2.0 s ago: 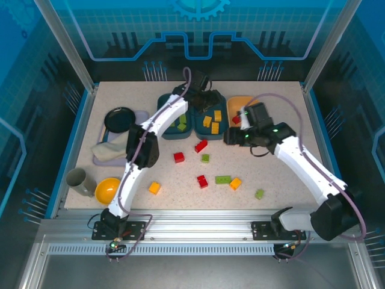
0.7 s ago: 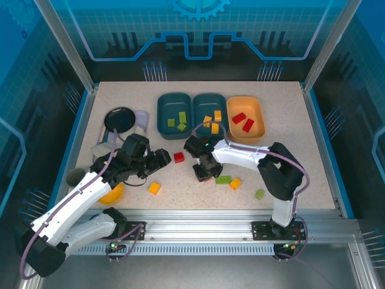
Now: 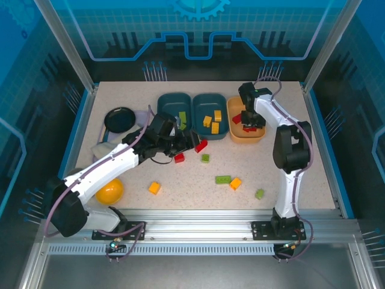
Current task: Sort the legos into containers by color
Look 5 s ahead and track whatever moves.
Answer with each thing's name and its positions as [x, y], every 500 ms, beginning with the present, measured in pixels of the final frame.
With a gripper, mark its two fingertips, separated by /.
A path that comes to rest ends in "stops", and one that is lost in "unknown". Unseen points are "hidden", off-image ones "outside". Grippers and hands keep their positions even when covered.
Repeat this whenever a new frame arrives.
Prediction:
small green lego brick: [205, 158] [205, 158] hidden hidden [205, 158] [204, 158] [196, 146] [185, 129] [173, 111] [173, 113] [173, 114]
robot's left gripper: [184, 148]/[198, 143] [195, 151]/[209, 148] [203, 161]/[217, 160] [200, 173]/[215, 168] [199, 159]/[215, 156] [196, 159]/[208, 161] [199, 158]/[206, 159] [186, 131]/[193, 130] [168, 111]/[175, 109] [165, 113]/[178, 109] [142, 122]/[157, 112]
robot's right gripper: [250, 127]/[256, 128] [247, 130]/[258, 132] [245, 116]/[258, 118] [240, 165]/[252, 165] [237, 168]/[250, 168] [235, 165]/[249, 166] [234, 163]/[248, 164] [225, 156]/[238, 157] [213, 134]/[225, 136] [214, 137]/[226, 138] [181, 170]/[192, 160]

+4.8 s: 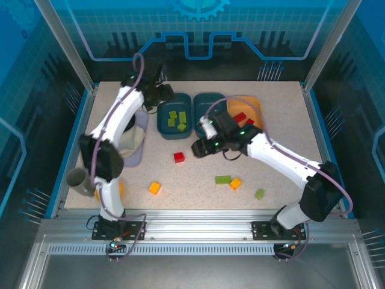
yellow lego brick: [235, 184] [235, 184] [235, 184] [235, 184] [238, 177] [212, 124] [208, 111] stops
robot's left gripper: [155, 105]/[170, 98] [128, 168]/[143, 157] [139, 170]/[155, 161] [145, 167]/[160, 159] [146, 165]/[161, 157] [154, 152]/[169, 146] [160, 151]/[175, 145] [168, 151]/[183, 146] [203, 168]/[215, 177] [214, 172]/[224, 186] [218, 175]/[223, 181]
robot's right gripper: [195, 150]/[208, 145] [182, 180]/[194, 170] [238, 179]/[253, 186] [233, 180]/[244, 189] [237, 179]/[241, 182] [207, 117]/[212, 118] [203, 110]/[210, 112] [203, 104]/[213, 106] [235, 156]/[250, 159] [252, 175]/[267, 180] [253, 177]/[268, 183]

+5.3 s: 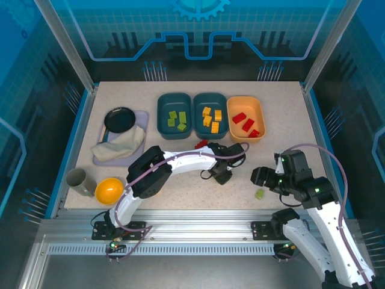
long red lego brick: [201, 146] [201, 146] [201, 146] [201, 146] [201, 146] [202, 146] [206, 147] [223, 135] [240, 111] [236, 110] [236, 110]
robot's left gripper: [217, 174]/[222, 179] [185, 126]/[192, 126] [172, 103]/[177, 100] [172, 109]/[179, 99] [169, 118]/[181, 106] [147, 161]/[162, 150] [145, 165]/[159, 154] [149, 165]/[163, 156] [152, 162]/[166, 153] [158, 166]/[174, 158] [217, 169]/[231, 171]
robot's right gripper: [254, 176]/[268, 182] [238, 159]/[251, 162] [223, 139]/[236, 141] [225, 138]/[238, 141] [200, 147]/[216, 150] [196, 143]/[207, 148] [201, 147]/[205, 149] [226, 129]/[230, 131] [237, 106]/[240, 109] [235, 106]/[242, 113] [256, 117]/[267, 125]

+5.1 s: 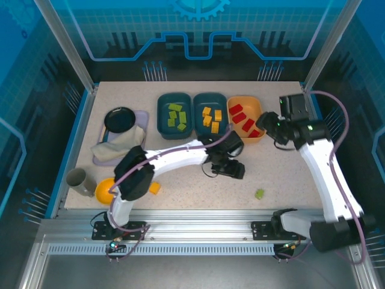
small green lego brick: [259, 194] [259, 194] hidden hidden hidden hidden [167, 126] [164, 130] stops
robot's left gripper: [225, 174]/[239, 177] [249, 187]/[263, 193] [252, 191]/[262, 196] [249, 189]/[254, 191] [193, 118]/[197, 117] [168, 120]/[173, 119] [164, 127]/[169, 127] [162, 123]/[176, 124] [125, 142]/[143, 134] [130, 182]/[145, 171] [148, 165]/[161, 155]
robot's right gripper: [260, 124]/[271, 132] [278, 140]/[289, 148] [277, 142]/[289, 150] [274, 141]/[285, 148] [230, 129]/[241, 132] [204, 124]/[216, 125] [205, 128]/[216, 129] [202, 136]/[216, 135] [173, 159]/[189, 154] [177, 160]/[186, 157] [192, 142]/[199, 140]

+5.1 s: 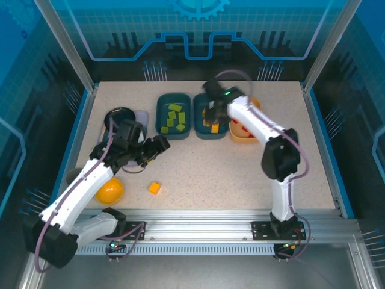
yellow lego brick: [155, 188] [155, 188] [155, 188] [155, 188] [155, 188] hidden hidden hidden hidden [206, 125] [203, 128]
robot's left gripper: [155, 156]/[168, 147] [180, 135]/[193, 127] [180, 135]/[193, 127] [175, 138]/[188, 129] [132, 159]/[146, 149] [112, 181]/[126, 169] [112, 182]/[126, 170] [113, 182]/[127, 171] [145, 164]/[159, 155] [167, 153]/[182, 146] [168, 152]/[183, 146]
robot's right gripper: [209, 122]/[217, 121] [241, 102]/[247, 106] [244, 105]/[248, 112] [245, 102]/[251, 113] [175, 131]/[190, 130] [152, 193]/[163, 178] [152, 194]/[161, 181] [155, 189]/[160, 182] [190, 130]/[198, 129] [202, 126]/[209, 128] [198, 125]/[208, 130]

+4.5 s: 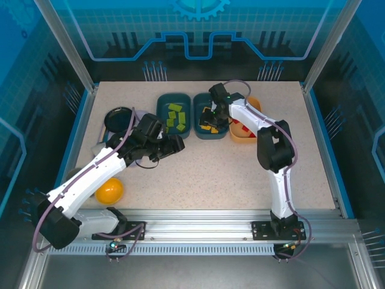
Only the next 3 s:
robot's left gripper: [167, 153]/[181, 146] [168, 152]/[183, 146] [153, 151]/[173, 141] [112, 151]/[135, 143] [110, 159]/[131, 154] [119, 140]/[139, 136] [121, 138]/[141, 136]
robot's right gripper: [202, 126]/[210, 128] [198, 126]/[208, 130] [206, 113]/[225, 119] [258, 138]/[280, 141] [253, 144]/[274, 143] [248, 139]/[268, 136] [249, 137]/[269, 134]

